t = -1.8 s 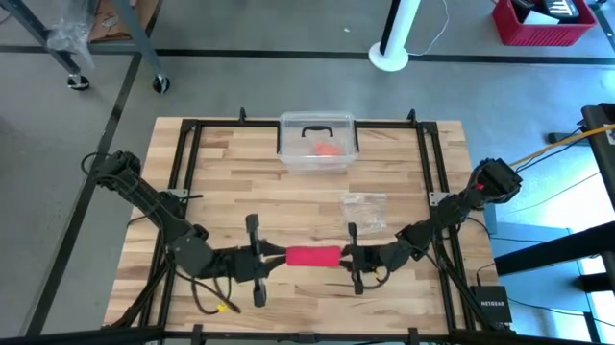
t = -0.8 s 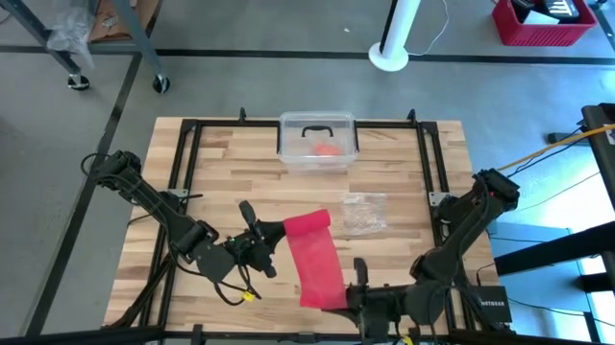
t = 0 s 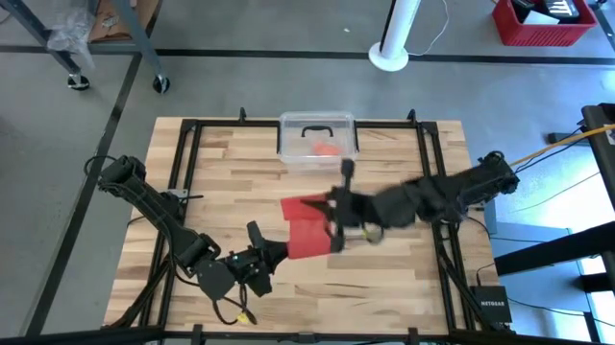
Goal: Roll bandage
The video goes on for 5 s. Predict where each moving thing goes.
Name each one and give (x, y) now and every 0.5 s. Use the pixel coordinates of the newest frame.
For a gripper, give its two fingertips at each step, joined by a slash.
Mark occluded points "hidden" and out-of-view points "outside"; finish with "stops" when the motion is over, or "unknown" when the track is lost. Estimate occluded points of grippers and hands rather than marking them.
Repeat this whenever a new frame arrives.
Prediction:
red bandage roll: (307, 228) (307, 230) (311, 223) (311, 221) (311, 231) (310, 232) (325, 237) (327, 237) (326, 239) stops
robot's left gripper: (296, 248)/(296, 248) (293, 251)/(293, 251) (298, 235)/(298, 235) (297, 230)/(297, 230) (297, 230)/(297, 230) (298, 231)/(298, 231) (311, 238)/(311, 238) (311, 233)/(311, 234) (311, 235)/(311, 236) (309, 269)/(309, 269) (310, 244)/(310, 245)
robot's right gripper: (301, 200)/(301, 199) (296, 199)/(296, 199) (306, 206)/(310, 195) (306, 217)/(311, 203) (305, 218)/(311, 207) (346, 197)/(351, 182) (357, 234)/(355, 217) (347, 241)/(346, 224) (338, 234)/(338, 230) (337, 218)/(337, 218) (336, 233)/(336, 229)

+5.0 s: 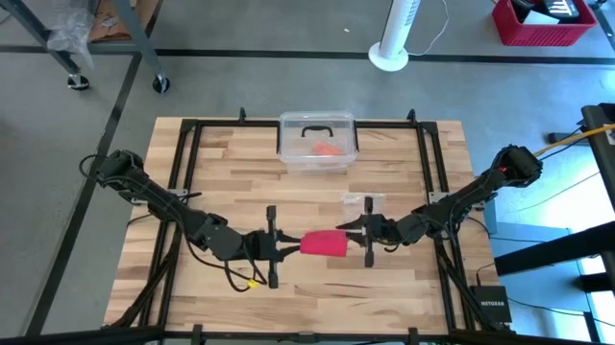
red bandage roll: (324, 243) (324, 241) (324, 238) (324, 235) (325, 233) (324, 233) (322, 231) (322, 232) (323, 236) (322, 235) (319, 229)
robot's left gripper: (310, 244)/(310, 245) (310, 242)/(310, 242) (310, 238)/(310, 239) (310, 238)/(311, 239) (311, 236)/(311, 237) (311, 237)/(311, 238) (308, 233)/(308, 233) (305, 224)/(305, 224) (306, 218)/(306, 219) stops
robot's right gripper: (336, 233)/(336, 229) (335, 247)/(334, 230) (330, 246)/(329, 233) (329, 239)/(329, 226) (329, 240)/(329, 226) (323, 233)/(324, 225) (323, 235)/(323, 234) (330, 255)/(330, 255) (335, 273)/(335, 273) (332, 275)/(332, 275) (317, 247)/(317, 246)

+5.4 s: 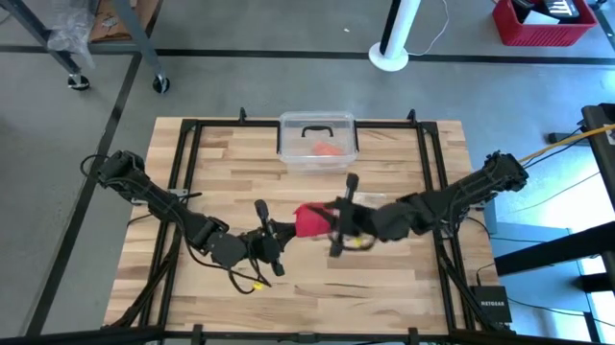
red bandage roll: (314, 220) (313, 225) (313, 230) (312, 235) (311, 239) (309, 243) (310, 241) (311, 238) (305, 231) (296, 224) (292, 220)
robot's left gripper: (304, 227)/(304, 227) (302, 231)/(302, 231) (301, 233)/(301, 233) (300, 232)/(300, 233) (301, 237)/(301, 237) (300, 238)/(300, 238) (300, 237)/(300, 237) (300, 236)/(300, 236) (301, 226)/(301, 226) (288, 219)/(288, 219) (283, 219)/(283, 219)
robot's right gripper: (307, 206)/(308, 205) (309, 211)/(309, 209) (310, 223)/(313, 206) (321, 228)/(321, 209) (316, 253)/(314, 227) (317, 262)/(313, 242) (313, 259)/(310, 243) (320, 258)/(316, 238) (347, 241)/(347, 215) (346, 246)/(349, 226) (341, 249)/(344, 229)

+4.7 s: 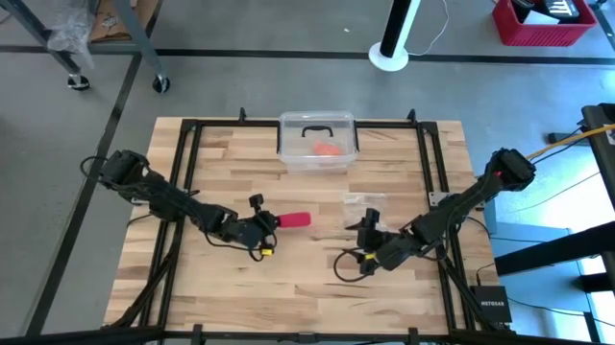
red bandage roll: (293, 220) (292, 220) (290, 220) (287, 223) (291, 227) (291, 233) (288, 239) (286, 245) (284, 250) stops
clear plastic bag: (364, 213) (364, 213) (364, 213) (364, 213) (364, 213) (364, 213) (364, 213) (364, 213) (364, 213) (354, 218) (337, 224)
robot's left gripper: (284, 219)/(284, 219) (283, 218)/(283, 219) (281, 217)/(282, 224) (273, 221)/(274, 227) (278, 223)/(279, 231) (288, 231)/(288, 234) (285, 234)/(285, 236) (283, 237)/(283, 242) (283, 233)/(284, 243) (284, 231)/(285, 240) (292, 224)/(295, 233)
robot's right gripper: (342, 249)/(345, 229) (341, 250)/(344, 230) (341, 251)/(344, 231) (342, 251)/(344, 231) (342, 252)/(344, 232) (319, 245)/(321, 225) (307, 248)/(308, 229) (322, 245)/(323, 225) (364, 237)/(366, 219) (362, 226)/(362, 225) (342, 234)/(342, 234)

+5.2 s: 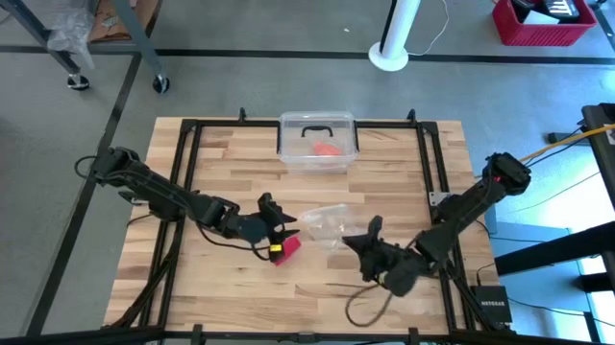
clear plastic bag: (329, 226) (320, 236) (319, 238) (331, 244) (335, 247) (335, 247) (335, 248) (330, 248) (320, 238) (316, 242) (311, 246)
robot's left gripper: (296, 221)/(299, 230) (295, 224)/(296, 235) (281, 224)/(282, 236) (288, 229)/(288, 241) (300, 234)/(301, 246) (302, 238)/(301, 250) (302, 239)/(302, 246) (302, 243)/(302, 243) (277, 235)/(277, 235) (263, 217)/(263, 217) (286, 229)/(286, 229)
robot's right gripper: (342, 238)/(342, 238) (338, 244)/(338, 244) (346, 245)/(346, 245) (355, 246)/(355, 246) (353, 247)/(353, 247) (354, 247)/(353, 247) (353, 248)/(353, 247) (352, 249)/(352, 249) (338, 222)/(341, 212) (363, 205)/(372, 192) (358, 263)/(357, 244)

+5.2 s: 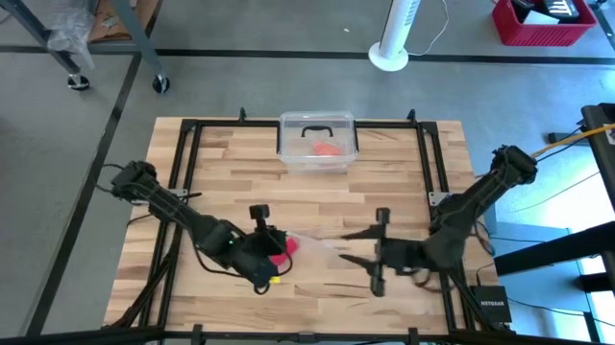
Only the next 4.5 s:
clear plastic bag: (309, 248) (306, 244) (306, 245) (307, 243) (316, 238) (325, 233) (320, 237) (316, 242) stops
robot's left gripper: (286, 231)/(286, 231) (284, 230)/(284, 230) (283, 233)/(283, 233) (283, 233)/(284, 236) (278, 224)/(281, 233) (290, 239)/(290, 250) (294, 231)/(295, 242) (297, 231)/(297, 242) (297, 235)/(297, 239) (297, 237)/(297, 237)
robot's right gripper: (340, 255)/(342, 238) (308, 236)/(310, 223) (310, 235)/(310, 231) (312, 233)/(312, 232) (330, 228)/(330, 228) (331, 226)/(331, 225) (326, 233)/(326, 233) (322, 236)/(322, 236) stops

